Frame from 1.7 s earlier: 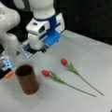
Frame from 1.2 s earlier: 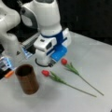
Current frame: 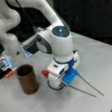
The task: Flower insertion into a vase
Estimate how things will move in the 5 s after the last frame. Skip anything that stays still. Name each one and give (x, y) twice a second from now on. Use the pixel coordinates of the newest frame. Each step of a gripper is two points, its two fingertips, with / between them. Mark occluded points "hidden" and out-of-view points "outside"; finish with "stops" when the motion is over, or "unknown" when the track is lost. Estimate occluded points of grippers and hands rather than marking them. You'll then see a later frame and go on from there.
red tulip with green stem: (67, 84) (67, 84) (67, 84) (67, 84) (67, 84) (67, 84) (67, 83) (66, 81) (66, 78) (64, 71) (63, 64)
gripper: (62, 85)/(71, 75) (61, 87)/(70, 77) (61, 88)/(70, 78) (62, 90)/(71, 80) (63, 91)/(71, 81) (64, 89)/(71, 82) (67, 86)/(68, 85) (67, 86)/(68, 85) (66, 81)/(67, 80) (67, 74)/(67, 73) (65, 65)/(65, 64)

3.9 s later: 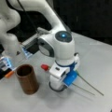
red tulip with green stem: (66, 80) (65, 72) (63, 65) (62, 58) (53, 52) (43, 46) (30, 45) (13, 46) (6, 50) (1, 54) (1, 54)
gripper: (66, 81)/(67, 81) (67, 76)/(67, 75) (65, 66)/(65, 66) (61, 58)/(62, 58) (57, 49)/(58, 49) (50, 48)/(50, 47) (35, 47)/(35, 47) (19, 50)/(20, 49) (2, 53)/(2, 52) outside outside

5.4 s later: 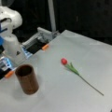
red tulip with green stem: (1, 53) (2, 52) (3, 52) (5, 55) (9, 58) (11, 60) (14, 62) (15, 62) stops
gripper: outside outside outside outside (4, 55)/(5, 54) (13, 60)/(13, 60) (13, 65)/(18, 62) (10, 68)/(23, 59) (22, 64)/(34, 54) (45, 61)/(57, 51) (58, 60)/(69, 50)

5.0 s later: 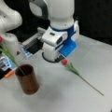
gripper: (58, 60)/(69, 50) (67, 58)/(77, 49) (69, 61)/(79, 52) (70, 66)/(79, 57) (71, 71)/(79, 63) (72, 75)/(80, 66) (73, 76)/(81, 67) (73, 78)/(81, 69) (73, 81)/(81, 72) (74, 81)/(82, 73) (79, 77)/(83, 73)

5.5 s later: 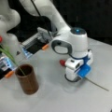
red tulip with green stem: (83, 76) (78, 72) (73, 68) (61, 55) (48, 39) (34, 33) (14, 32) (2, 37) (1, 41) (1, 39) (2, 42)
gripper: (81, 76)/(81, 76) (77, 78)/(78, 77) (71, 68)/(71, 67) (61, 58)/(62, 58) (45, 39)/(46, 38) (35, 35)/(36, 34) (14, 33)/(15, 32) outside/(0, 37) outside outside outside/(0, 38)

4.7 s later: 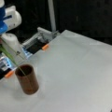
red tulip with green stem: (1, 38) (3, 44) (5, 46) (9, 50) (12, 53) (17, 55) (21, 57) (24, 59) (26, 58) (27, 57) (27, 57)
gripper: outside outside outside (3, 41)/(4, 40) (8, 48)/(8, 47) (16, 56)/(17, 55) (21, 62)/(22, 61) (22, 66)/(27, 63) (21, 66)/(34, 57) (31, 60)/(44, 50) (36, 60)/(49, 50)

